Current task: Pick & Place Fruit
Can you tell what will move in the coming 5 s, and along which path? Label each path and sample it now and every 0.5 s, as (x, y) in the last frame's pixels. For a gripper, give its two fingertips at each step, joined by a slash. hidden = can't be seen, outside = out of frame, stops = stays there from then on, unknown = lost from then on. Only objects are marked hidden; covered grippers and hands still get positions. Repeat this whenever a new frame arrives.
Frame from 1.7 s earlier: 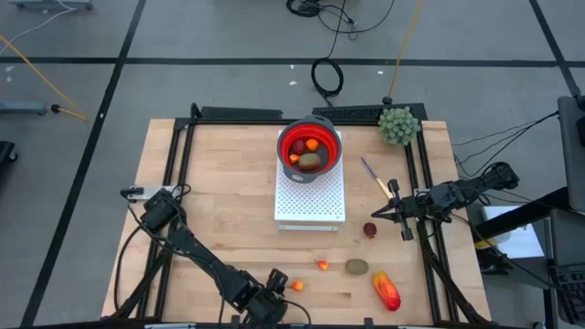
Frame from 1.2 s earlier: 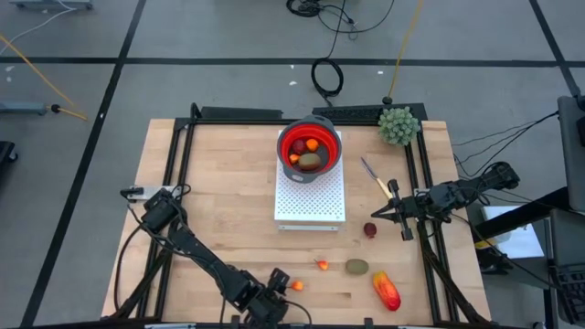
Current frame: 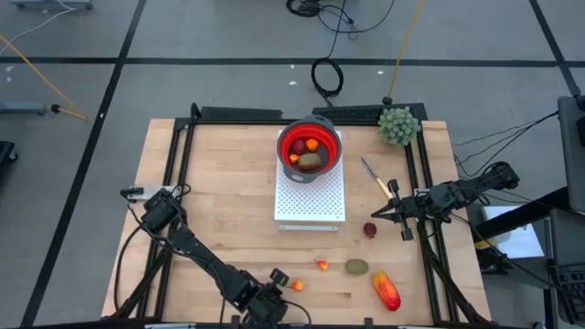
orange-red cherry: hidden hidden hidden hidden hidden (323, 289) (318, 304) (313, 319) (320, 291) (325, 237) (312, 187)
robot's left gripper: (281, 301)/(278, 306) (275, 277)/(272, 282) (280, 254)/(281, 260) (282, 248)/(286, 252) (302, 263)/(305, 267) (328, 291)/(327, 297) (331, 301)/(329, 307) (320, 326)/outside (329, 308)/(325, 314) (327, 231)/(328, 238) (311, 183)/(312, 188)

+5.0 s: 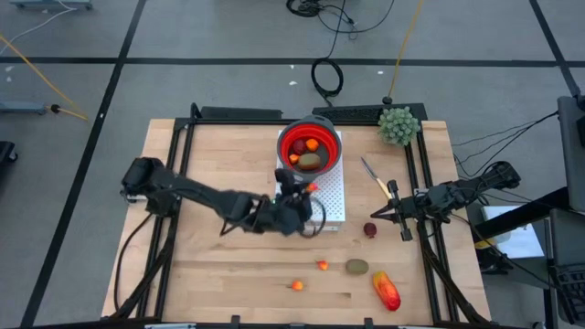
orange-red cherry: (312, 187) (303, 158) (297, 138) (298, 138) (300, 141) (300, 142) (301, 143) hidden hidden (297, 154) (297, 154)
robot's left gripper: (311, 183)/(312, 188) (305, 155)/(307, 160) (293, 131)/(296, 135) (298, 137)/(301, 142) (298, 140)/(301, 144) (298, 140)/(301, 144) (299, 142)/(302, 146) (297, 142)/(301, 147) (298, 133)/(305, 144) (294, 133)/(299, 141) (297, 147)/(297, 148)

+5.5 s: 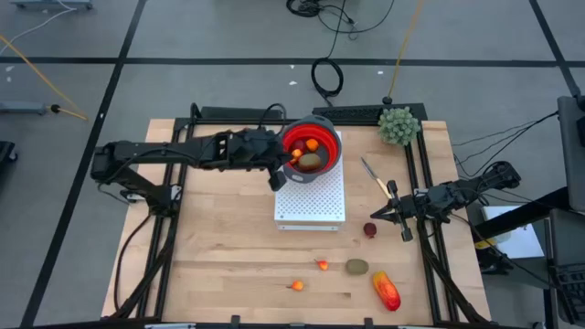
robot's left gripper: (294, 155)/(294, 156) (270, 172)/(270, 172) (255, 185)/(255, 185) (251, 189)/(251, 189) (251, 194)/(251, 194) (250, 198)/(250, 199) stops
robot's right gripper: (371, 217)/(371, 217) (370, 217)/(370, 217) (366, 217)/(366, 217) (366, 219)/(366, 219) (373, 224)/(373, 224) (378, 233)/(378, 233) (380, 231)/(380, 231) (376, 231)/(380, 224) (374, 230)/(379, 220) (373, 232)/(381, 221) (371, 234)/(383, 220)

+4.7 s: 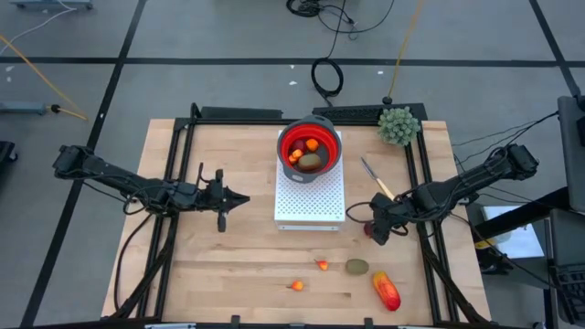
robot's left gripper: (250, 198)/(250, 199) (250, 199)/(250, 200) (239, 200)/(239, 201) (238, 198)/(238, 199) (231, 191)/(231, 192) (228, 194)/(228, 195) stops
robot's right gripper: (372, 233)/(382, 221) (371, 234)/(383, 220) (370, 233)/(383, 221) (368, 234)/(380, 222) (368, 233)/(380, 221) (365, 230)/(379, 219) (364, 231)/(378, 221) (364, 231)/(378, 221) (367, 230)/(377, 223) (367, 231)/(373, 225) (363, 232)/(362, 224)

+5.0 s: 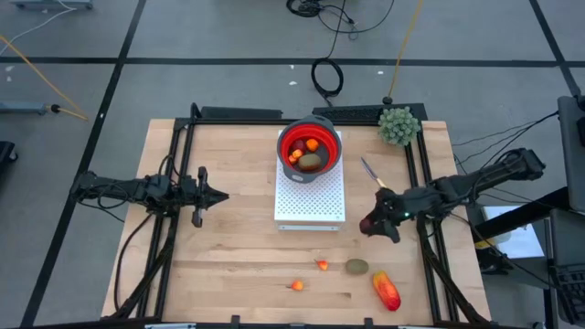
dark red plum: (367, 227) (367, 226) (369, 228) (371, 224) (368, 214) (362, 193) (360, 188) (348, 174) (332, 157) (316, 141) (316, 149)
robot's right gripper: (363, 232)/(362, 224) (366, 235)/(360, 222) (366, 236)/(359, 222) (379, 242)/(369, 227) (370, 225)/(361, 212) (358, 194)/(355, 188) (357, 193)/(354, 184) (338, 178)/(341, 167) (322, 153)/(329, 142) (308, 147)/(314, 136) (311, 155)/(316, 144)

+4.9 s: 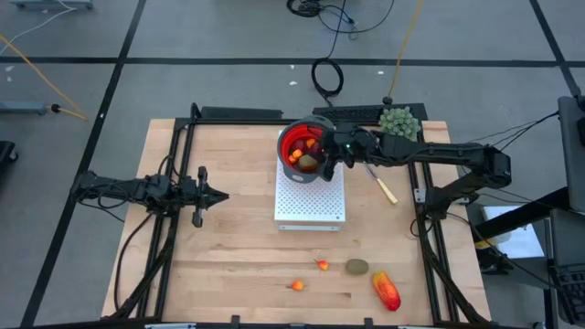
robot's right gripper: (311, 155)/(316, 143) (311, 156)/(317, 144) (313, 155)/(319, 142) (335, 171)/(337, 165) (354, 203)/(354, 203) (363, 246)/(363, 246) (368, 267)/(368, 267) (362, 278)/(362, 278) (363, 279)/(363, 278) (364, 282)/(363, 271) (362, 283)/(360, 264)

